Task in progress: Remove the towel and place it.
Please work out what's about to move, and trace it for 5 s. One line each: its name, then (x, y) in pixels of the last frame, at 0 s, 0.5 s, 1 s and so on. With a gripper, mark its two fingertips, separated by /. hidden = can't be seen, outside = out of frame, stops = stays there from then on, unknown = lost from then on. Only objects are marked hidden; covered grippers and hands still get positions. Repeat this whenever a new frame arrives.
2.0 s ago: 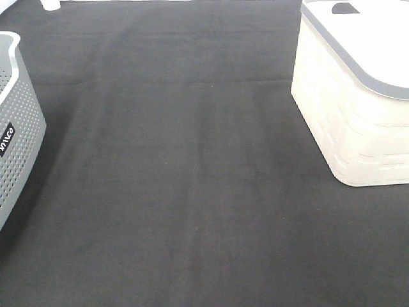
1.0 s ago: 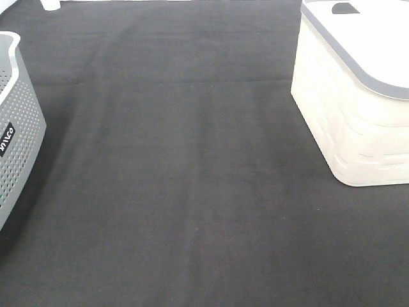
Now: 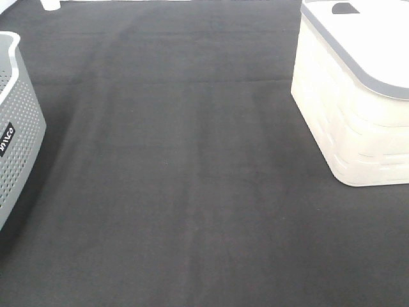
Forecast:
gray-purple towel: hidden hidden hidden hidden hidden hidden hidden hidden (31, 54) (88, 50) (136, 65)

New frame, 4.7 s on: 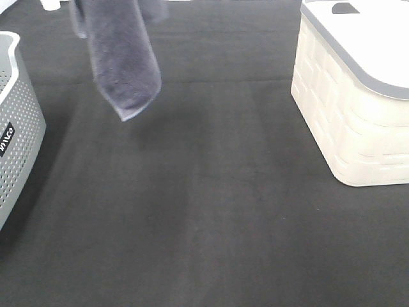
gray-purple towel: (120, 48) (140, 72) (111, 83) (150, 84) (163, 82) (169, 78) (174, 74) (174, 74) (173, 73) (171, 72) (178, 75)
right gripper: outside (385, 96)/(391, 79) (246, 91)/(291, 68) (208, 85)/(260, 62) (184, 93)/(244, 71) (163, 104)/(232, 85) (143, 115)/(219, 98) (149, 111)/(219, 101) (169, 111)/(203, 106) (181, 109)/(189, 106) (201, 99)/(203, 94)

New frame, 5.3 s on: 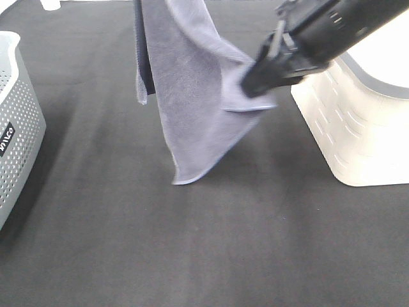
gray-purple towel: (195, 82) (211, 62) (213, 63) (202, 61) (191, 58) (189, 92) (184, 138) (187, 147) (188, 154) (187, 166) (187, 166)
left gripper: outside outside outside outside (98, 16)/(96, 20) (109, 68)/(106, 73) (114, 131)/(111, 136) (101, 168)/(98, 172) (102, 168)/(99, 175) (108, 142)/(103, 173) (103, 89)/(97, 119)
right gripper: (247, 90)/(243, 84) (323, 26)/(320, 22) outside outside (247, 42)/(247, 36) (262, 69)/(262, 64) (256, 147)/(256, 142) (268, 190)/(269, 186) (271, 195)/(271, 186) (282, 206)/(281, 169) (294, 165)/(288, 125)

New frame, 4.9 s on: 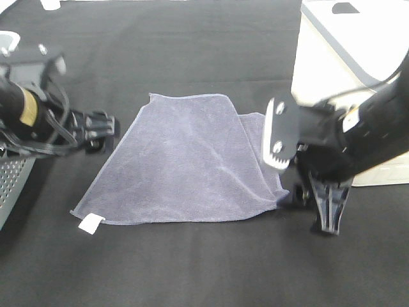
left gripper: (103, 118)/(98, 150) (102, 12)/(96, 33) outside outside outside outside outside outside outside outside outside
right gripper: (291, 200)/(289, 161) (301, 70)/(285, 26) outside outside outside outside outside outside outside outside outside

